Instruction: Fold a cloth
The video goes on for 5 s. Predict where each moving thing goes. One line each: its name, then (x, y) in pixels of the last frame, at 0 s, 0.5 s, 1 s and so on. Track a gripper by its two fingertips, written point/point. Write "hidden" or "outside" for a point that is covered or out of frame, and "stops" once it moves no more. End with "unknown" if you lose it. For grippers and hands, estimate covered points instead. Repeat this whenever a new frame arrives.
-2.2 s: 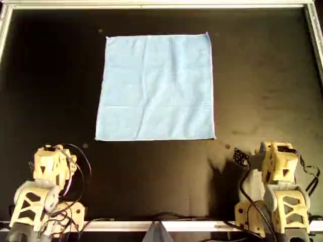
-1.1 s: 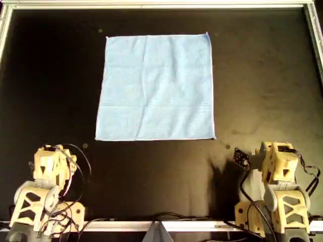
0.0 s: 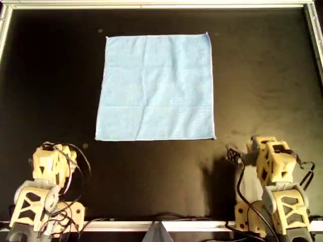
left gripper: (66, 156)/(69, 157) (74, 152)/(78, 153) (83, 148)/(87, 149) (82, 145)/(89, 150) (87, 134)/(96, 140) (90, 129)/(100, 137) (98, 129)/(107, 138) (100, 131)/(105, 136) (101, 133)/(103, 135) (99, 134)/(101, 136) (96, 135)/(98, 136)
right gripper: (249, 145)/(253, 141) (237, 144)/(240, 139) (225, 144)/(228, 136) (214, 145)/(218, 136) (211, 140)/(214, 130) (208, 134)/(211, 125) (207, 133)/(210, 124) (208, 131)/(210, 126) (210, 130)/(212, 127) (212, 132)/(214, 130) (213, 133)/(215, 131)

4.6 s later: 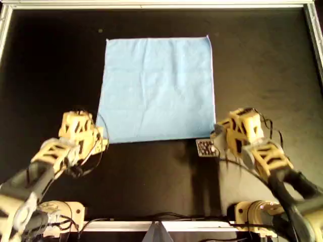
light blue cloth: (157, 90) (155, 93) (155, 87) (152, 78) (153, 74) (154, 71) stops
left gripper: (98, 135)/(100, 136) (96, 135)/(98, 136) (100, 107)/(102, 108) (91, 80)/(93, 81) (95, 70)/(97, 72) (97, 62)/(99, 64) (99, 60)/(101, 62) (94, 57)/(102, 60) (82, 43)/(97, 46) (61, 90)/(84, 90) (45, 128)/(74, 125)
right gripper: (213, 133)/(215, 131) (213, 133)/(215, 131) (206, 104)/(207, 102) (199, 80)/(201, 78) (202, 66)/(203, 64) (204, 53)/(206, 51) (203, 59)/(205, 56) (203, 56)/(206, 47) (220, 35)/(227, 24) (244, 77)/(249, 69) (261, 112)/(265, 107)

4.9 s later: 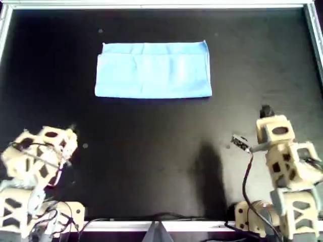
left gripper: (44, 127)/(74, 125) (48, 130)/(77, 127) (52, 134)/(81, 129) (64, 131)/(84, 132) (79, 121)/(91, 127) (85, 107)/(96, 113) (88, 94)/(99, 101) (89, 91)/(100, 98) (91, 86)/(102, 93) (94, 86)/(102, 92) (97, 89)/(101, 92)
right gripper: (262, 110)/(267, 106) (255, 119)/(259, 114) (247, 127)/(252, 121) (237, 139)/(244, 130) (229, 134)/(237, 121) (220, 118)/(227, 106) (211, 102)/(217, 93) (204, 97)/(207, 89) (203, 96)/(206, 88) (201, 93)/(204, 87) (203, 92)/(204, 88)

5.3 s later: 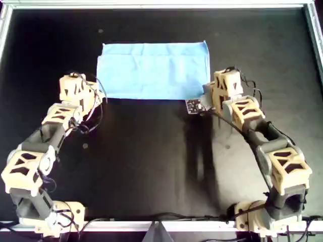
light blue cloth: (154, 72) (153, 73) (153, 79) (156, 94) (158, 105) (159, 111) (160, 113) stops
left gripper: (98, 91)/(100, 92) (97, 92)/(99, 94) (95, 99)/(97, 101) (97, 116)/(99, 117) (97, 130)/(99, 132) (98, 137)/(100, 138) (95, 134)/(100, 137) (89, 131)/(99, 133) (83, 128)/(98, 130) (58, 126)/(79, 122) (38, 125)/(64, 116)
right gripper: (204, 91)/(205, 89) (204, 91)/(206, 89) (208, 93)/(209, 91) (213, 112)/(215, 110) (216, 122)/(217, 120) (218, 130)/(219, 128) (219, 135)/(222, 130) (222, 135)/(226, 127) (225, 135)/(230, 125) (241, 131)/(247, 122) (250, 131)/(256, 122)

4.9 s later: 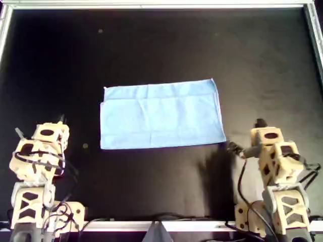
light blue cloth: (162, 115) (162, 115) (162, 115) (162, 115) (162, 115) (162, 115) (161, 115) (158, 114) (146, 114) (138, 114) (134, 115)
right gripper: (254, 129)/(260, 119) (234, 142)/(239, 133) (227, 145)/(233, 135) (223, 143)/(229, 133) (218, 141)/(223, 131) (214, 138)/(217, 129) (213, 128)/(215, 122) (207, 122)/(209, 120) (179, 115)/(180, 112) (150, 114)/(151, 112) (124, 119)/(126, 116)

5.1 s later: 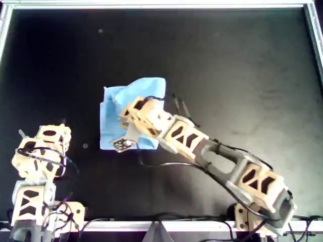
left gripper: (41, 127)/(65, 119) (41, 127)/(65, 119) (41, 127)/(65, 119) (41, 127)/(65, 119) (41, 127)/(65, 119) (41, 127)/(65, 119) (41, 127)/(65, 119) (46, 131)/(67, 125) (57, 142)/(71, 141) (66, 153)/(72, 154) (68, 160)/(71, 161)
right gripper: (120, 120)/(121, 117) (114, 124)/(114, 118) (108, 127)/(106, 118) (113, 120)/(112, 110) (161, 78)/(167, 66) (218, 81)/(227, 70) (257, 116)/(265, 106) (261, 131)/(268, 123) (261, 131)/(268, 123) (257, 141)/(263, 135) (256, 146)/(259, 143)

